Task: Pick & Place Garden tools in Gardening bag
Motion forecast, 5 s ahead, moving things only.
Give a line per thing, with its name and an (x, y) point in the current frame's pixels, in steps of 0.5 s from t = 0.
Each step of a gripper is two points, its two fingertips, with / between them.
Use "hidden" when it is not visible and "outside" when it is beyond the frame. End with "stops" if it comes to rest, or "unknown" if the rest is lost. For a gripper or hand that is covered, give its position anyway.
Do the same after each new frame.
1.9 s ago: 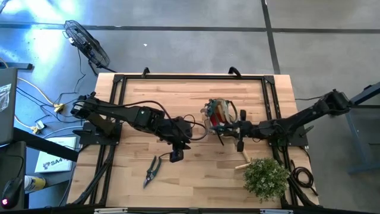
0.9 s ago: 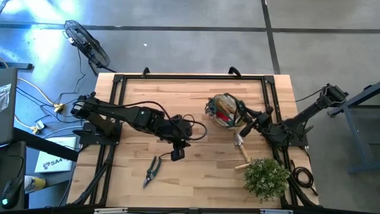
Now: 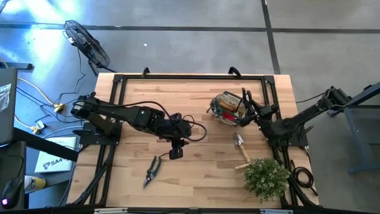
green pruning shears with strap: (247, 100) (251, 97) (270, 83) (260, 93) (251, 104) (240, 121) (232, 153) (220, 149) (218, 152) (226, 139) (237, 122)
robot's left gripper: (189, 138)/(189, 143) (181, 118)/(182, 123) (180, 106)/(181, 110) (180, 105)/(181, 109) (172, 115)/(172, 119) (171, 118)/(170, 121) (177, 121)/(176, 124) (178, 121)/(177, 124) (177, 122)/(176, 125) (176, 125)/(175, 128) (176, 125)/(175, 128)
robot's right gripper: (248, 101)/(250, 100) (251, 98)/(253, 97) (269, 83)/(271, 83) (277, 82)/(279, 82) (253, 95)/(255, 95) (243, 121)/(244, 120) (235, 155)/(235, 154) (226, 151)/(228, 149) (222, 152)/(223, 150) (227, 139)/(228, 137) (242, 121)/(243, 120)

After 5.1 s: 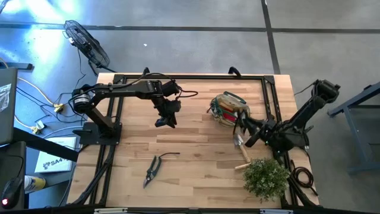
canvas gardening bag: (230, 109) (230, 109) (229, 108) (228, 107) (225, 106) (222, 105) (220, 106) stops
green pruning shears with strap: (240, 119) (248, 106) (250, 103) (250, 99) (243, 97) (237, 95) (235, 97) (235, 98) (238, 100) (237, 104) (234, 106)
robot's right gripper: (244, 119)/(245, 118) (250, 106)/(251, 105) (250, 105)/(251, 104) (252, 99)/(253, 98) (246, 97)/(248, 97) (237, 96)/(239, 96) (235, 99)/(237, 99) (236, 100)/(238, 100) (239, 101)/(241, 100) (237, 102)/(242, 101) (231, 105)/(235, 103)

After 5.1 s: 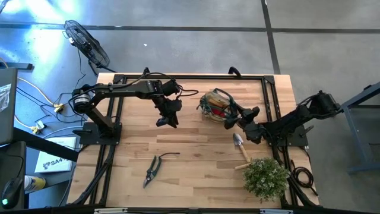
robot's left gripper: (178, 125)/(176, 128) (178, 125)/(176, 128) (178, 125)/(176, 128) (178, 125)/(177, 128) (178, 125)/(177, 128) (178, 125)/(177, 128) (178, 125)/(177, 128) (177, 125)/(176, 128) (177, 126)/(176, 128) (177, 128)/(175, 131) (176, 132)/(174, 135)
robot's right gripper: (230, 106)/(234, 104) (232, 102)/(239, 99) (236, 99)/(246, 96) (234, 96)/(242, 94) (236, 92)/(242, 91) (234, 92)/(240, 91) (236, 90)/(242, 89) (243, 89)/(251, 88) (244, 98)/(249, 97) (245, 115)/(245, 115) (246, 115)/(246, 115)

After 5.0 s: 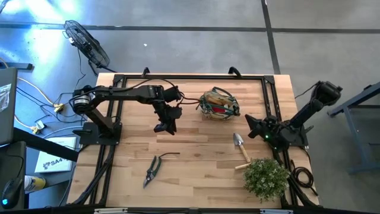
robot's left gripper: (176, 132)/(174, 135) (177, 132)/(175, 135) (177, 132)/(175, 134) (177, 132)/(175, 135) (176, 132)/(174, 135) (174, 133)/(172, 135) (173, 133)/(171, 136) (170, 137)/(168, 139) (175, 143)/(172, 146) (155, 148)/(157, 151) (153, 161)/(156, 164)
robot's right gripper: (246, 115)/(246, 115) (245, 113)/(245, 113) (237, 113)/(237, 113) (236, 109)/(236, 109) (245, 102)/(245, 102) (243, 118)/(246, 115) (243, 137)/(247, 129) (245, 132)/(250, 124) (242, 123)/(248, 116) (240, 122)/(246, 114) (235, 110)/(243, 103)

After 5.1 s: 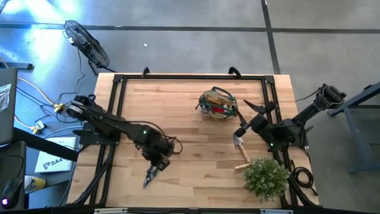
green pruning shears with steel blades: (152, 171) (152, 171) (152, 171) (152, 171) (152, 170) (151, 170) hidden (207, 99) (218, 106) (222, 109) (219, 103)
robot's left gripper: (153, 162)/(157, 165) (151, 162)/(155, 163) (150, 162)/(154, 163) (151, 162)/(155, 163) (150, 165)/(154, 167) (152, 161)/(153, 162) (164, 122)/(165, 123) (207, 92)/(208, 94) (226, 100)/(226, 102) (231, 103)/(230, 105) (228, 96)/(228, 98)
robot's right gripper: (235, 108)/(243, 102) (233, 110)/(241, 102) (232, 112)/(239, 105) (232, 113)/(239, 106) (232, 114)/(239, 106) (230, 119)/(236, 111) (229, 125)/(235, 116) (239, 141)/(242, 130) (248, 157)/(247, 145) (247, 155)/(247, 143) (246, 155)/(246, 144)

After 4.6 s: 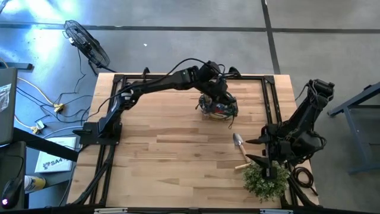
canvas gardening bag: (218, 104) (218, 104) (216, 104) (214, 104) (209, 104) (206, 104) stops
green pruning shears with strap: (234, 107) (234, 107) (232, 107) (229, 107) (226, 107) (223, 106) stops
green pruning shears with steel blades: (222, 109) (218, 102) (213, 103) (208, 104) (207, 107) (206, 109) stops
robot's left gripper: (230, 102)/(230, 104) (228, 96)/(228, 97) (222, 97)/(222, 98) (215, 97)/(214, 98) (210, 101)/(210, 102) (208, 103)/(207, 105) (209, 101)/(208, 104) (212, 86)/(211, 90) (197, 102)/(195, 105) (189, 121)/(187, 125) (184, 121)/(182, 125)
robot's right gripper: (247, 155)/(247, 143) (245, 154)/(246, 142) (245, 153)/(245, 141) (245, 153)/(245, 141) (245, 152)/(245, 141) (245, 152)/(245, 141) (245, 152)/(245, 141) (242, 147)/(245, 137) (242, 137)/(247, 128) (243, 112)/(250, 104) (228, 110)/(231, 97)

